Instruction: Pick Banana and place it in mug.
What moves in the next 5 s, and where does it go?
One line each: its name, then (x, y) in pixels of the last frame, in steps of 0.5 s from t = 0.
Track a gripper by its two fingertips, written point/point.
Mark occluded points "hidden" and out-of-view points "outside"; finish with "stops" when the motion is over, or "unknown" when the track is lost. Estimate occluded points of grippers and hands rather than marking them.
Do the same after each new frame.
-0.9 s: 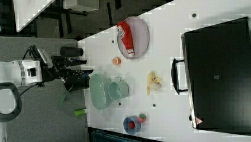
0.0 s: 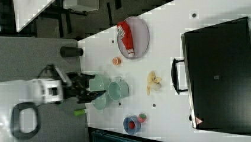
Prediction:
peeled plush banana: (153, 82) (153, 82) (153, 82) (154, 82) (154, 80) (145, 77) (117, 78) (90, 80) (88, 84) (100, 89) (111, 88)
robot gripper: (95, 76)/(105, 91) (118, 79)/(126, 88) (141, 81)/(146, 85) (153, 83)/(156, 85) (156, 84)/(158, 86) (147, 81)/(149, 82) (122, 82)/(123, 84) (96, 84)/(98, 85) (93, 88)/(95, 89) (103, 93)/(105, 95) (105, 94)/(108, 96)

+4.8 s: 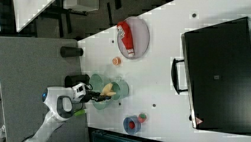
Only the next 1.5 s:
peeled plush banana: (107, 93) (116, 81) (126, 70) (128, 67)
robot gripper: (109, 97)/(111, 98) (99, 90)/(104, 94) (88, 83)/(97, 90) (68, 74)/(73, 92)

